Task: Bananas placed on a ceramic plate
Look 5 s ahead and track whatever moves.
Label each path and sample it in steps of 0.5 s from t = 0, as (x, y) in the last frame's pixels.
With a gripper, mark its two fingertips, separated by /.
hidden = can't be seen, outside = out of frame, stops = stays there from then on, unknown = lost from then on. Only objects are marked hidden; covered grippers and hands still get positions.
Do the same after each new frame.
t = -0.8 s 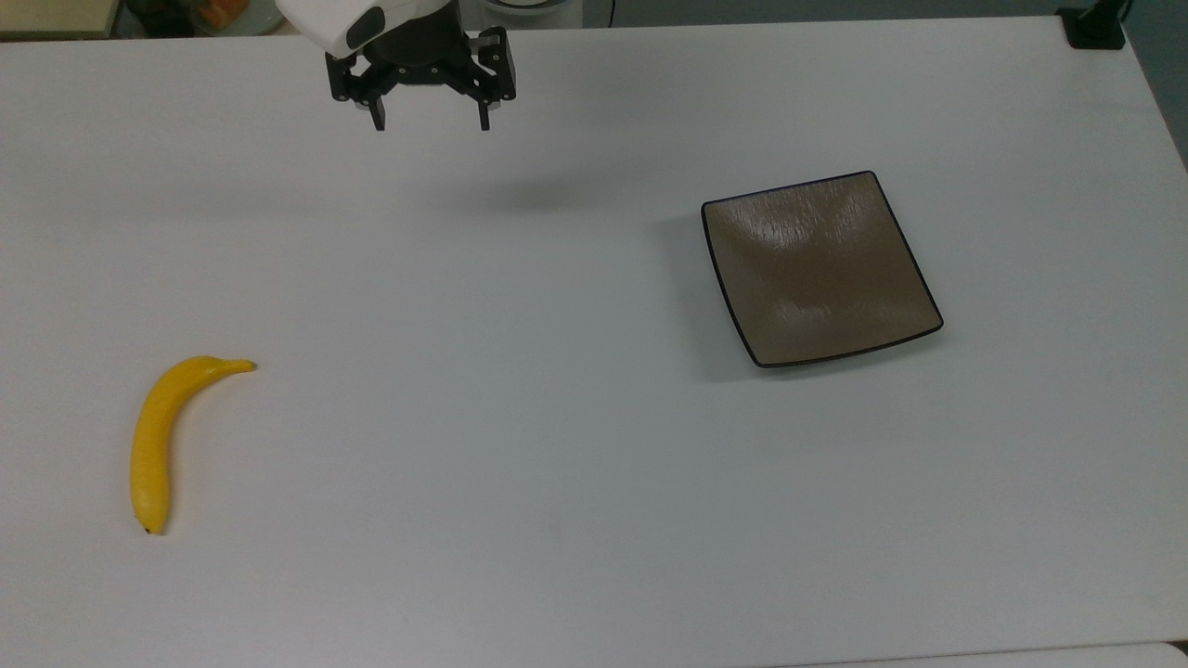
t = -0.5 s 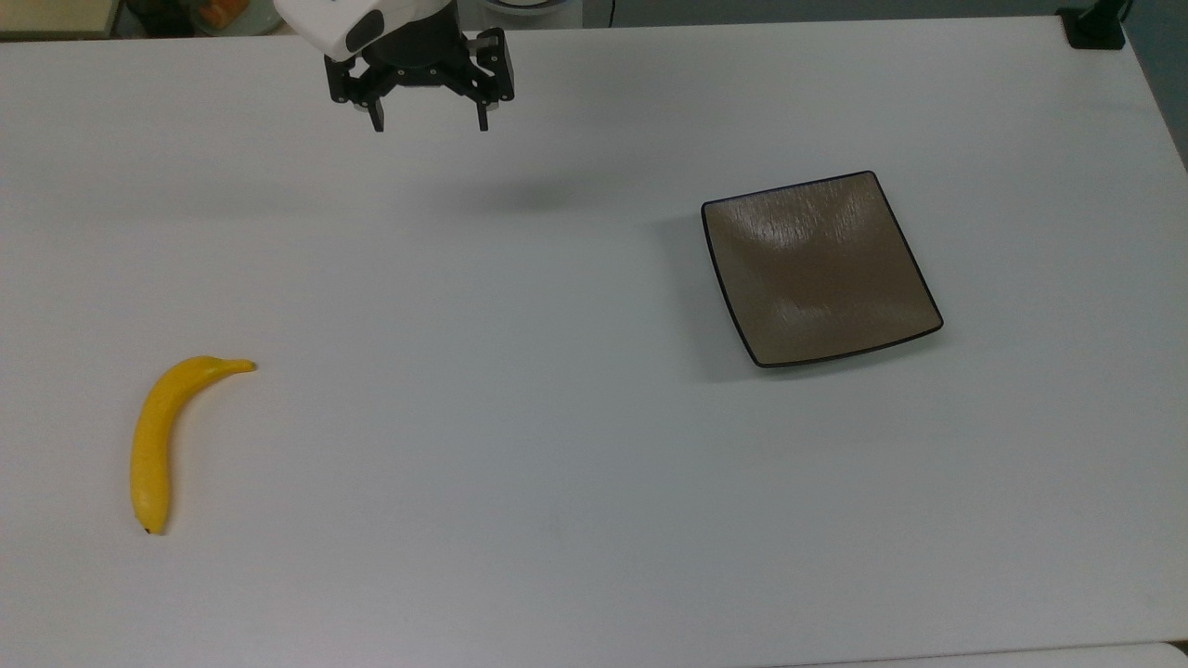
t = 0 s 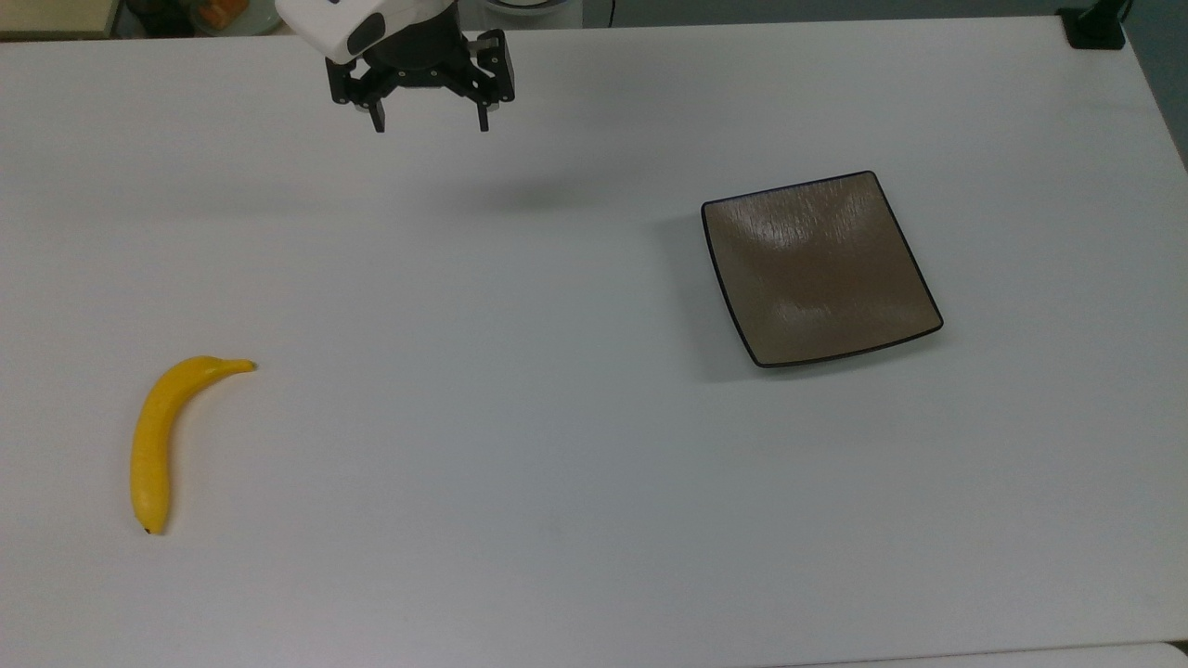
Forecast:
gripper: (385, 126)/(480, 124) (386, 124)/(481, 126) (387, 125)/(481, 127) (379, 144)/(475, 144) (304, 171)/(403, 181) (214, 223)/(307, 247) (124, 281)/(204, 318) (118, 336)/(190, 376) (126, 382)/(194, 423) (138, 406)/(194, 442) (151, 424)/(173, 438)

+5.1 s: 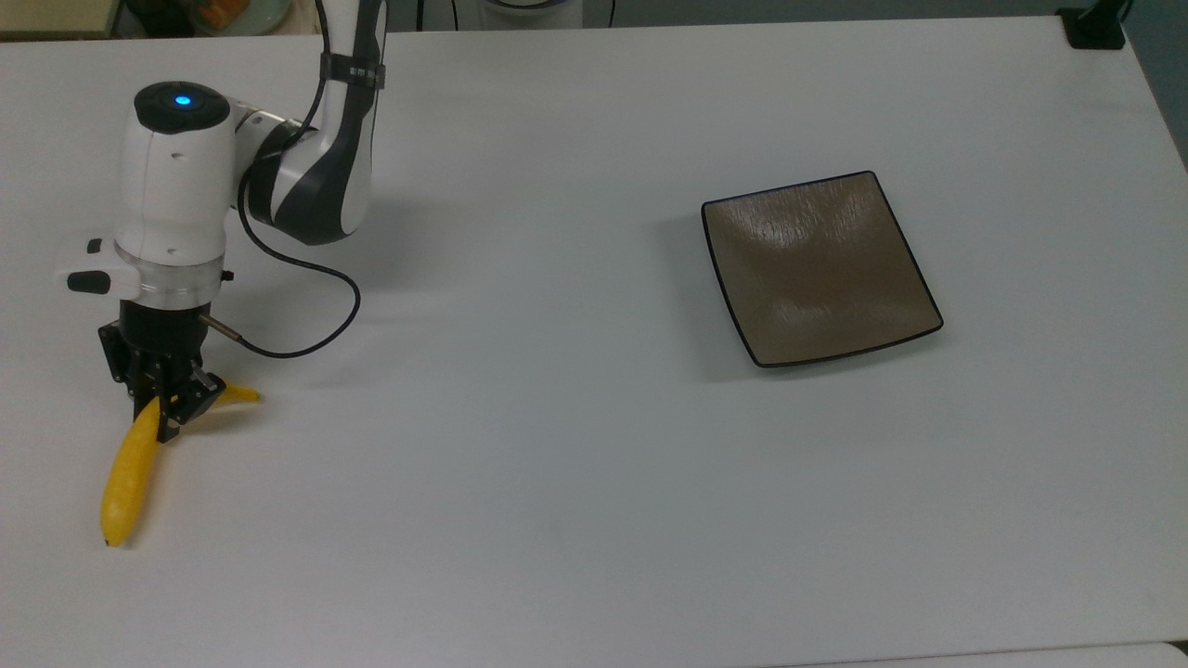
yellow banana: (150, 440) (106, 414) (174, 348) (323, 294) (483, 282) (657, 262) (785, 218) (793, 258) (805, 258) stops
gripper: (146, 425)/(168, 439) (103, 396)/(125, 411) (157, 334)/(181, 348) (302, 275)/(330, 285) (465, 273)/(495, 278) (635, 255)/(665, 258) (760, 215)/(791, 216) (768, 195)/(849, 195) (691, 193)/(777, 188) (538, 158)/(626, 145) (388, 110)/(485, 105)

